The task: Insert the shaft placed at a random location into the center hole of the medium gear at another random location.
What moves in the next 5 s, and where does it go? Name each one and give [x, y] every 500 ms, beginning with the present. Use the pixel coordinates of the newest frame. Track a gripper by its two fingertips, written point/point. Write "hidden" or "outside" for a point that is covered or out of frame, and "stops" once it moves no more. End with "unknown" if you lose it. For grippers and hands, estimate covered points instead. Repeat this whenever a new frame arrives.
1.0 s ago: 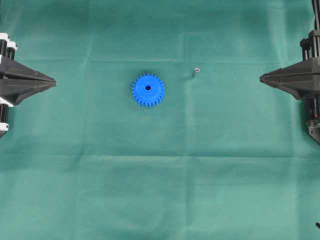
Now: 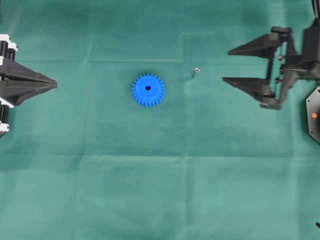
small metal shaft: [196, 73] [196, 73] [196, 73] [196, 72] [197, 69] [199, 65] [194, 63] [190, 62] [166, 66] [152, 72] [149, 73]
robot's right gripper: [221, 81]/[226, 48] [198, 77]/[204, 52] [189, 79]/[196, 56] [191, 72]/[193, 65] [191, 70]/[192, 66] [197, 62]/[198, 57] [201, 54]/[202, 49] [194, 57]/[195, 53] [158, 66]/[159, 61] [144, 72]/[145, 67] [143, 77]/[144, 72]

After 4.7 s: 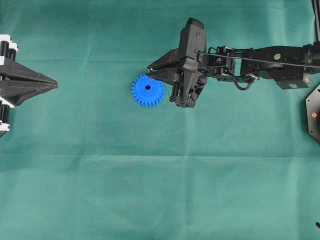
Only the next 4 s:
small metal shaft: [150, 73] [148, 73] [146, 74] [145, 76] [145, 81] [146, 82] [146, 86] stops
robot's right gripper: [144, 73]/[145, 68] [143, 79]/[143, 74] [141, 78]/[142, 74] [139, 74]/[140, 70] [140, 81]/[141, 77] [140, 82]/[142, 78] [141, 87]/[142, 82] [141, 87]/[142, 83] [138, 101]/[144, 77]

